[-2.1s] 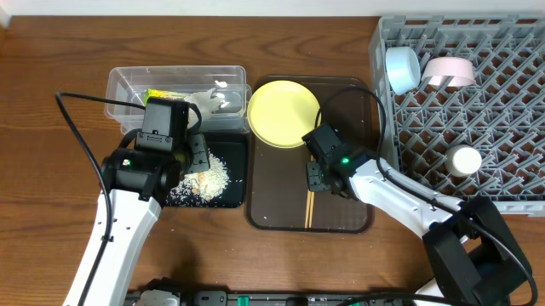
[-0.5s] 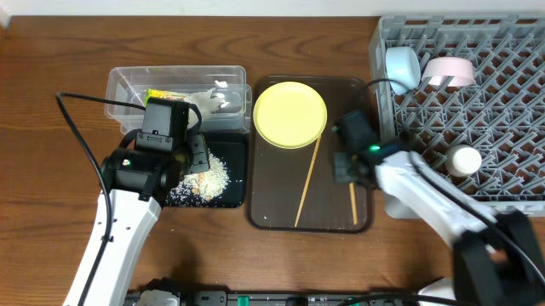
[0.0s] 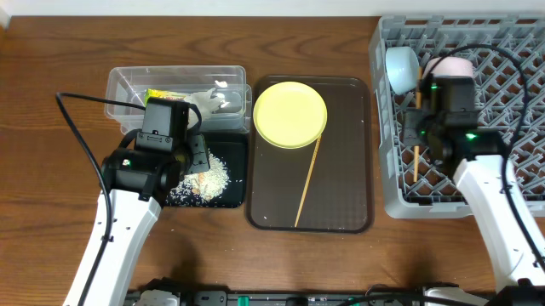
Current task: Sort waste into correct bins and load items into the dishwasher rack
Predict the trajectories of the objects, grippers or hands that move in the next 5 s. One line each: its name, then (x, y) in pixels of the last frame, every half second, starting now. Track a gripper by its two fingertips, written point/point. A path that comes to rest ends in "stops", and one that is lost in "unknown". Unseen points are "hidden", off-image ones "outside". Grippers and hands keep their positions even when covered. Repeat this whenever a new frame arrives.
yellow plate: (290, 115) (290, 115) (290, 115) (290, 115) (290, 114) (290, 110) (290, 110) (290, 110) (290, 110) (290, 111) (304, 107)
wooden chopstick: (417, 125) (408, 126) (400, 133) (400, 142) stops
wooden chopstick: (308, 180) (308, 180) (308, 180) (308, 180) (312, 180) (337, 167) (383, 130) (395, 138) (399, 141) stops
robot's right gripper: (417, 120)/(417, 120) (403, 125)/(403, 125) (393, 113)/(407, 113) (322, 140)/(337, 136) (306, 177)/(315, 175) (338, 168)/(338, 168) (402, 120)/(402, 120) (397, 123)/(407, 122) (372, 97)/(388, 94) (317, 120)/(332, 119) (323, 128)/(323, 128)

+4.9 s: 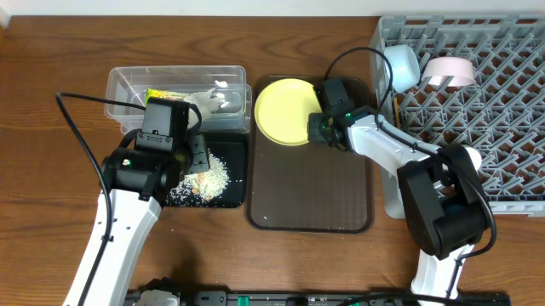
yellow plate: (290, 112) (341, 91) (407, 80) (456, 110) (437, 117) stops
robot's left gripper: (179, 154)/(199, 150) (179, 154)/(199, 150) (179, 154)/(199, 150) (179, 154)/(200, 150) (179, 154)/(200, 150) (178, 150)/(202, 145) (175, 161)/(206, 157) (156, 183)/(195, 178) (146, 194)/(191, 189) stops
robot's right gripper: (317, 129)/(325, 129) (352, 109)/(352, 109) (475, 73)/(475, 73) (510, 98)/(510, 98) (471, 98)/(478, 97) (449, 96)/(481, 98) (441, 119)/(477, 128) (437, 148)/(485, 158) (432, 182)/(481, 193) (430, 188)/(479, 199) (432, 164)/(487, 166)

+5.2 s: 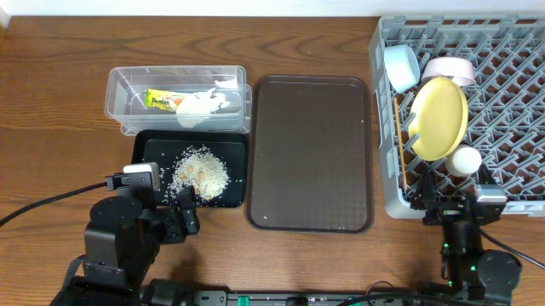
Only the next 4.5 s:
robot's left gripper: (146, 194)/(191, 190) (146, 194)/(192, 190) (146, 194)/(192, 190) (146, 194)/(192, 190) (142, 197)/(188, 191) (141, 183)/(184, 178) (151, 175)/(191, 172) stops
robot's right gripper: (424, 164)/(478, 165) (407, 173)/(455, 172) stops

